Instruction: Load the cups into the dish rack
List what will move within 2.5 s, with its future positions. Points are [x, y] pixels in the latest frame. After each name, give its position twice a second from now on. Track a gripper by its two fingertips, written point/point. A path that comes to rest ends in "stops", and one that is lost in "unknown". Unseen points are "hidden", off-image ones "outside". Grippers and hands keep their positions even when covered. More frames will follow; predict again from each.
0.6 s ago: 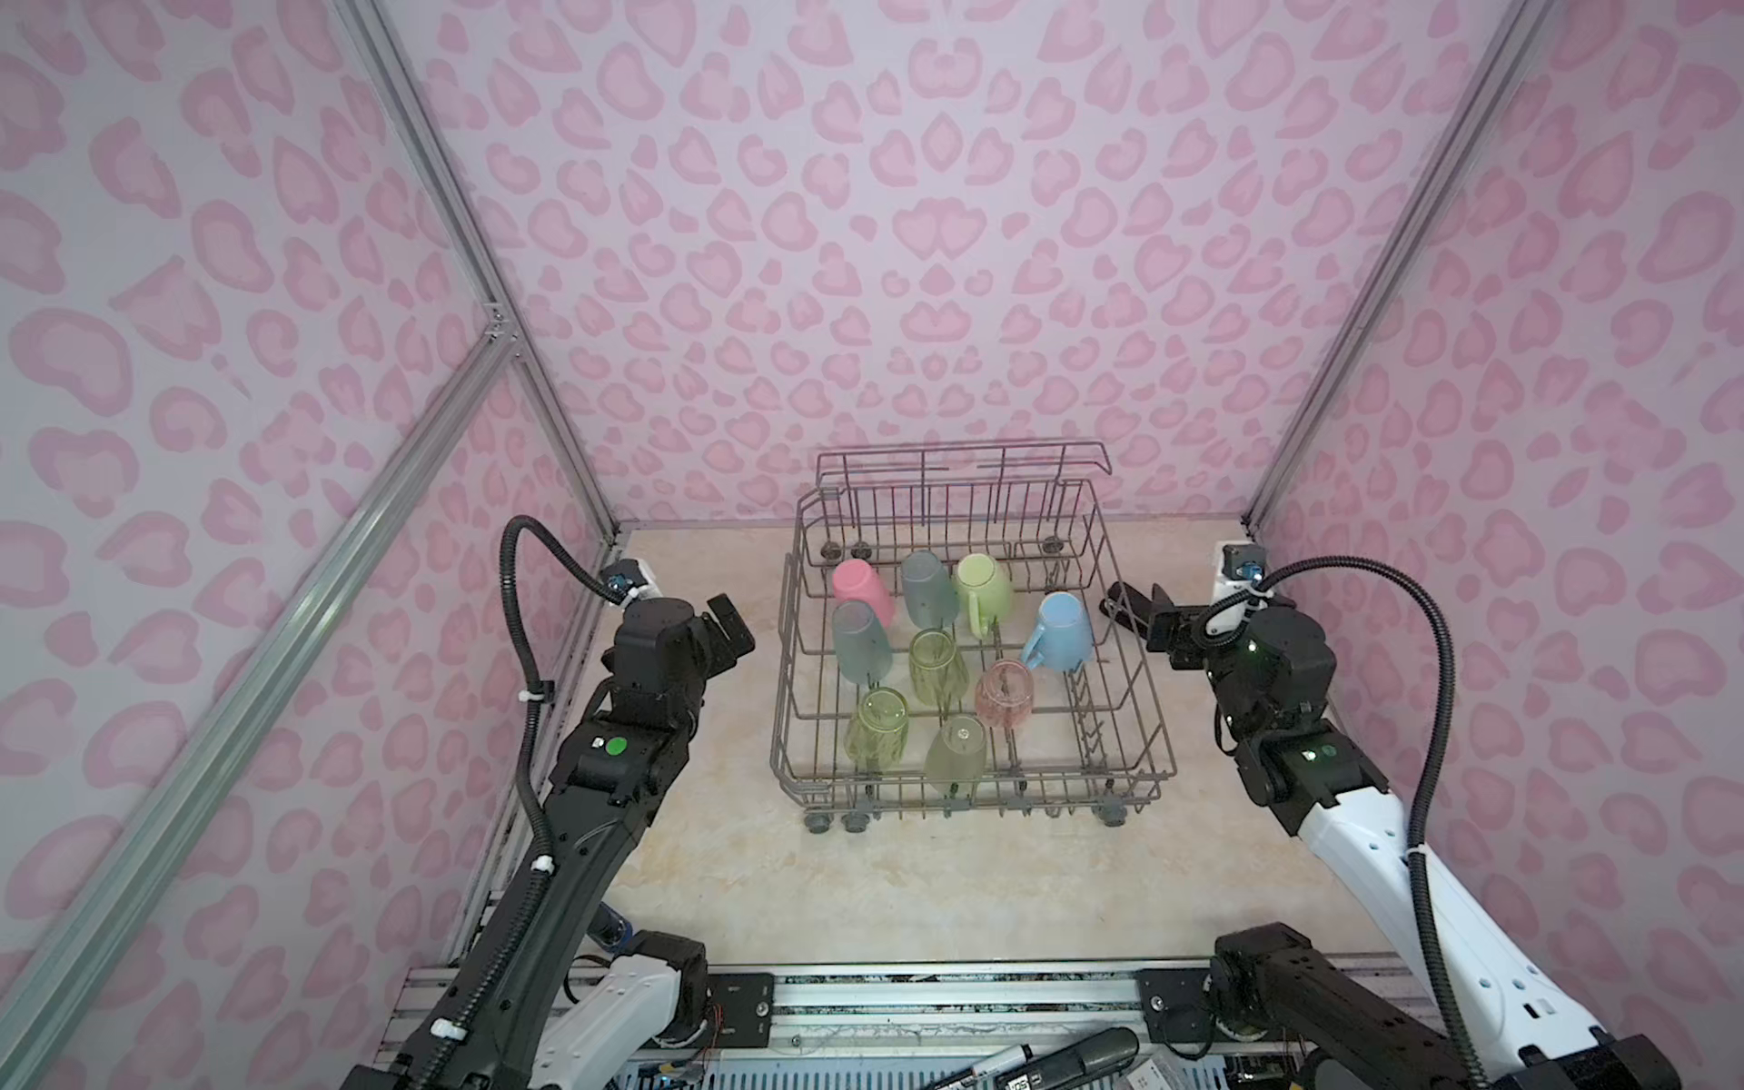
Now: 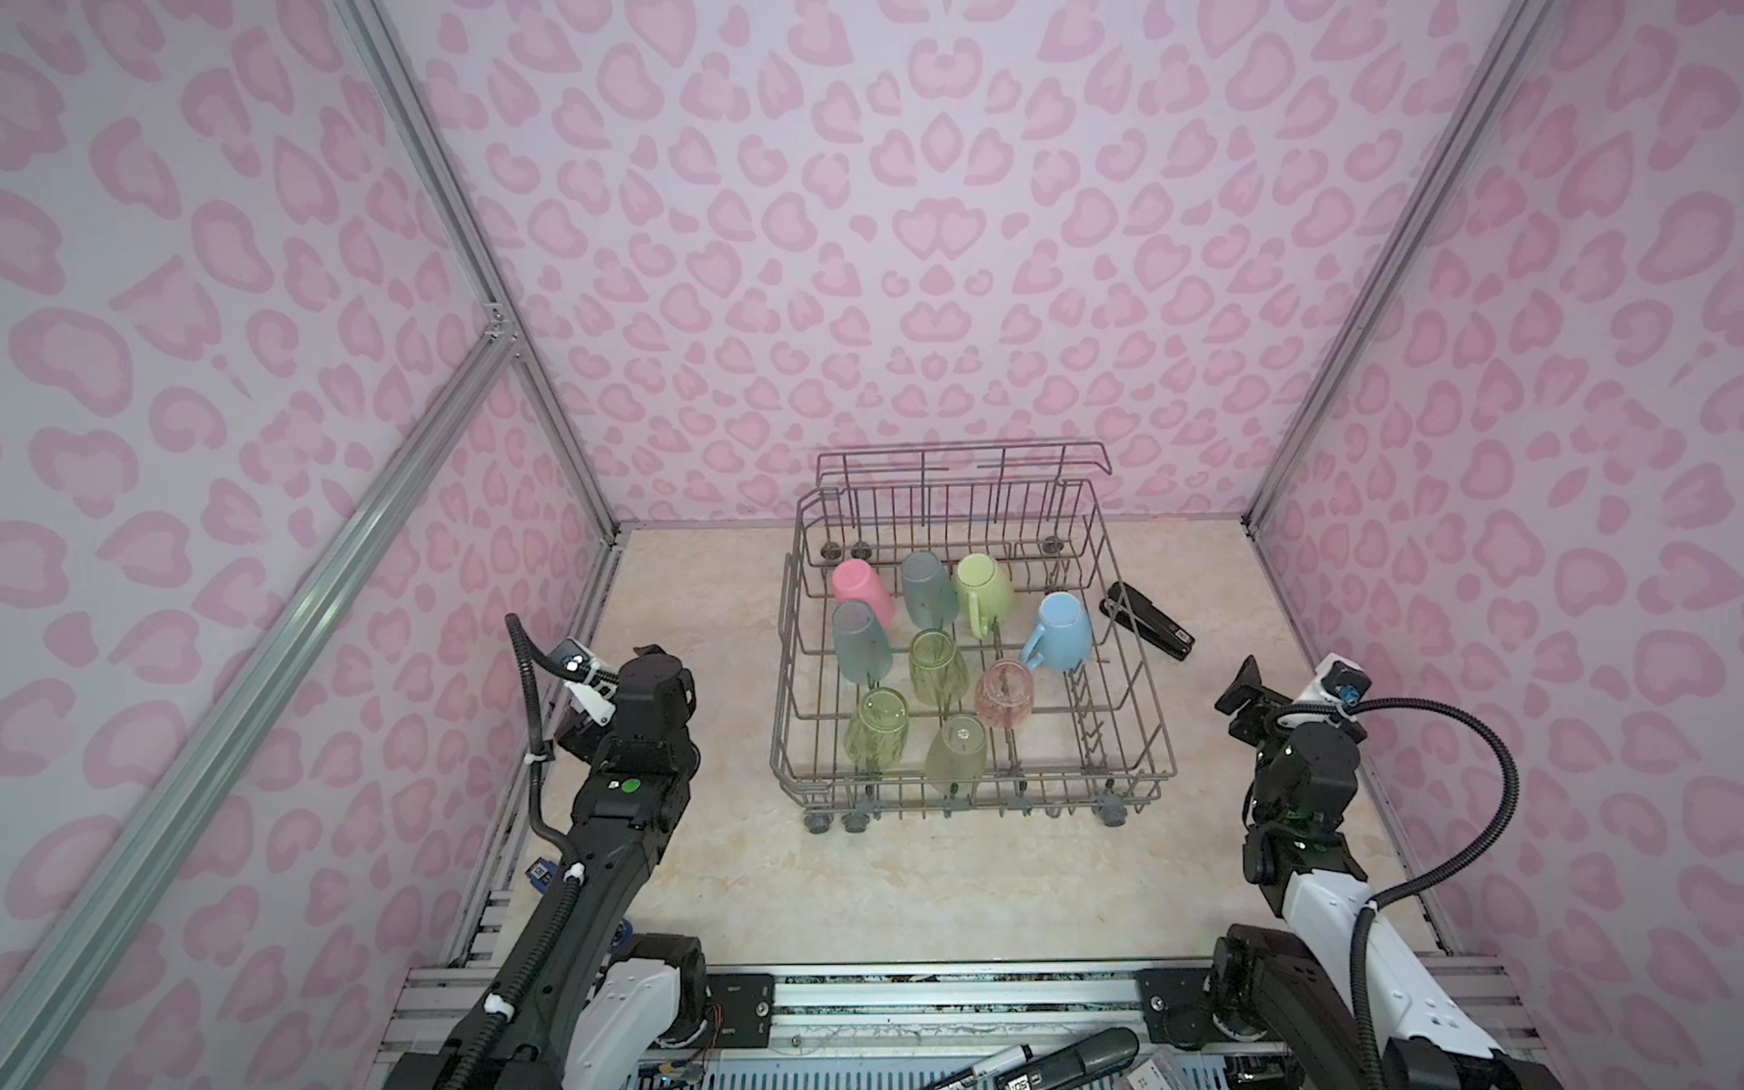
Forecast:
robot's left gripper: [576, 707]/[638, 652] [601, 720]/[660, 673] [640, 691]/[709, 668] [646, 684]/[714, 665] [655, 675]/[723, 662] [657, 673]/[725, 661]
robot's right gripper: [1249, 660]/[1323, 695] [1212, 686]/[1281, 715] [1187, 679]/[1260, 697] [1190, 679]/[1263, 698] [1186, 677]/[1259, 696] [1159, 648]/[1231, 658]

